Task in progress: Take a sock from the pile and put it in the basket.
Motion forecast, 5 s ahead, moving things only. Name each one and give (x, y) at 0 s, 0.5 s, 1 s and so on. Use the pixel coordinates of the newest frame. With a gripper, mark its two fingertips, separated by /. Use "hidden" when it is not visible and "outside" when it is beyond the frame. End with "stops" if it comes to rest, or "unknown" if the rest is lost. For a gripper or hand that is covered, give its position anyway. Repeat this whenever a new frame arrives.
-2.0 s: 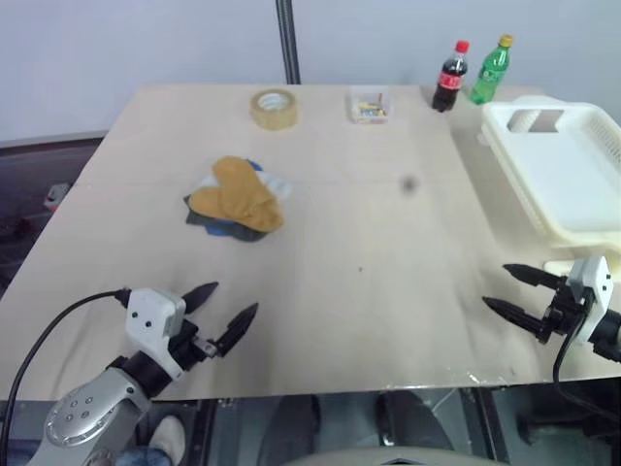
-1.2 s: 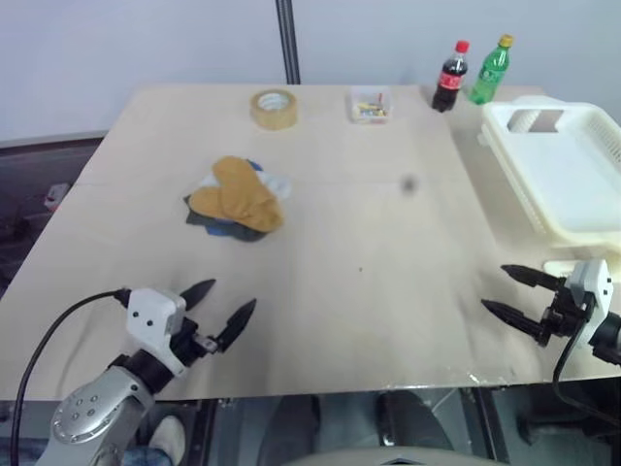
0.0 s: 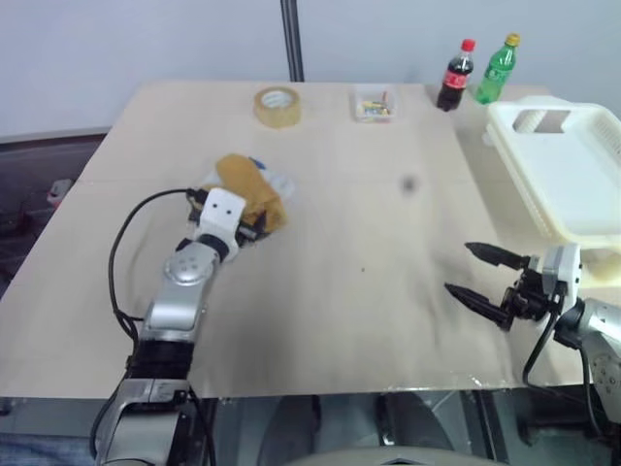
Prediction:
mustard yellow sock: (250, 190) (252, 193) (309, 210) (360, 211) (365, 213) (364, 212) (366, 213) (379, 251) (397, 290) (381, 288) (383, 288)
left gripper: (229, 201)/(265, 213) (248, 199)/(255, 202) (333, 215)/(339, 217) (374, 218)/(399, 231) (353, 194)/(377, 204) (327, 217)/(342, 237) (297, 231)/(314, 253) (277, 242)/(298, 262) (277, 247)/(298, 268) (281, 247)/(303, 268) (246, 222)/(279, 233)
right gripper: (444, 283)/(465, 244) (444, 284)/(468, 247) (444, 279)/(468, 241) (442, 279)/(468, 243) (441, 273)/(470, 238) (410, 240)/(441, 220) (398, 237)/(403, 232) (412, 280)/(416, 275) (449, 303)/(452, 292) (441, 325)/(452, 287) (443, 270)/(461, 232)

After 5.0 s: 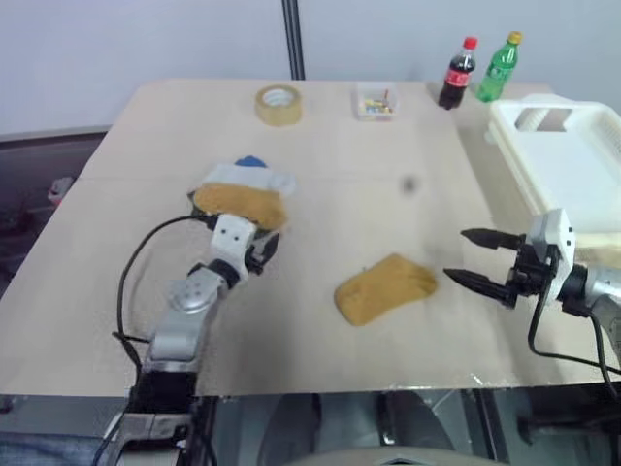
mustard yellow sock: (241, 204) (238, 204) (241, 202) (250, 202) (257, 202) (258, 200) (332, 201) (351, 203) (365, 207) (374, 206) (374, 205)
left gripper: (246, 222)/(279, 233) (255, 216)/(288, 226) (269, 217)/(275, 219) (270, 209)/(290, 216) (273, 206)/(302, 216) (289, 203)/(295, 206) (367, 191)/(372, 194) (387, 185)/(407, 195) (354, 189)/(379, 202) (319, 196)/(341, 207) (333, 205)/(342, 210)
right gripper: (443, 270)/(461, 232) (441, 270)/(459, 234) (439, 267)/(456, 224) (438, 266)/(457, 224) (439, 265)/(457, 222) (438, 265)/(457, 223) (435, 264)/(455, 223) (439, 250)/(465, 219) (424, 233)/(451, 214) (398, 219)/(416, 212) (403, 215)/(409, 212)

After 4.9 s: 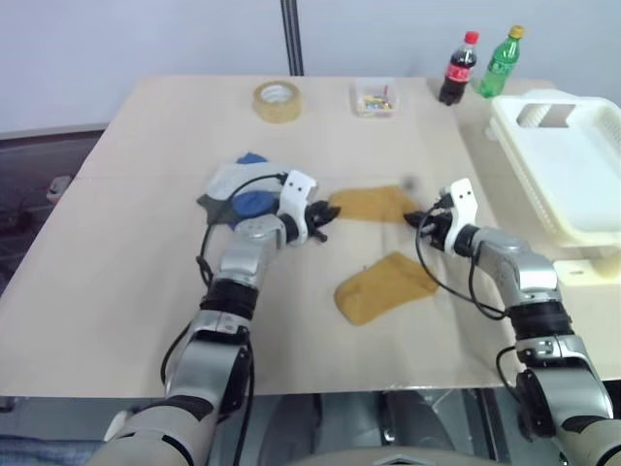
mustard yellow sock: (374, 205) (380, 214) (393, 253) (390, 267) (388, 281) (391, 281) (390, 279) stops
left gripper: (329, 203)/(341, 209) (347, 223)/(351, 226) (359, 271)/(363, 274) (357, 289)/(361, 292) (354, 307)/(358, 310) (357, 305)/(361, 308) (356, 298)/(365, 303) (345, 290)/(377, 300) (329, 294)/(354, 295) (333, 296)/(352, 297) (337, 297)/(350, 299)
right gripper: (404, 216)/(410, 213) (406, 218)/(411, 215) (428, 248)/(432, 244) (427, 259)/(431, 256) (427, 271)/(431, 268) (412, 242)/(425, 226) (390, 279)/(401, 261) (389, 282)/(400, 266) (387, 283)/(398, 266) stops

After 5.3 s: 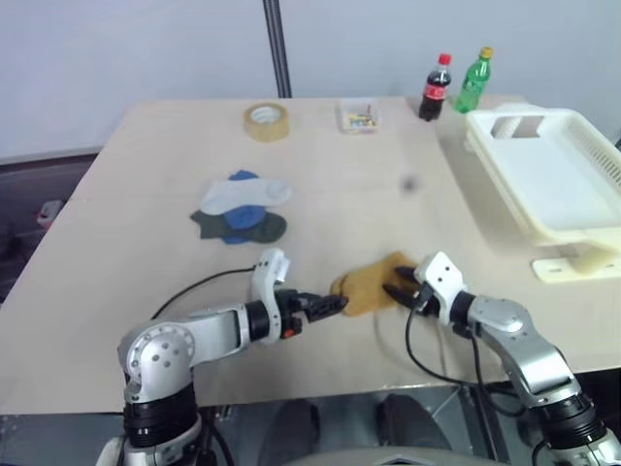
mustard yellow sock: (381, 284) (390, 282) (398, 276) (408, 272) (418, 269) (426, 267) (432, 266) stops
mustard yellow sock: (385, 282) (392, 278) (397, 272) (406, 268) (416, 265) (426, 263) (432, 262) stops
left gripper: (340, 298)/(348, 300) (365, 275)/(370, 278) (379, 259)/(383, 262) (389, 251)/(393, 254) (399, 244)/(403, 247) (414, 240)/(417, 243) (428, 242)/(432, 245) (427, 247)/(432, 251) (414, 243)/(425, 255) (393, 231)/(412, 257) (373, 219)/(399, 259)
right gripper: (382, 285)/(394, 269) (382, 280)/(394, 263) (382, 278)/(394, 259) (391, 279)/(403, 257) (422, 274)/(445, 247) (431, 265)/(461, 238) (422, 256)/(454, 236) (429, 265)/(441, 257) (434, 269)/(438, 266) (439, 270)/(443, 267) (443, 271)/(447, 268)

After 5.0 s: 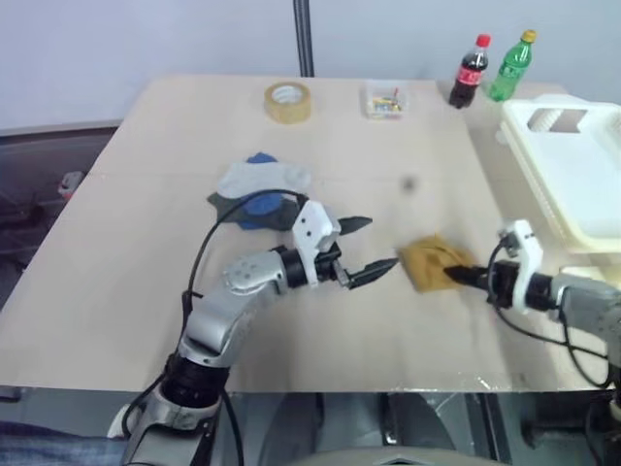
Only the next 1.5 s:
mustard yellow sock: (435, 265) (536, 194) (607, 170) (603, 193)
mustard yellow sock: (435, 262) (536, 191) (607, 167) (603, 190)
left gripper: (373, 219)/(399, 259) (405, 193)/(437, 238) (408, 189)/(441, 234) (383, 189)/(417, 229)
right gripper: (443, 271)/(447, 268) (521, 212)/(525, 208) outside (597, 186)/(589, 142)

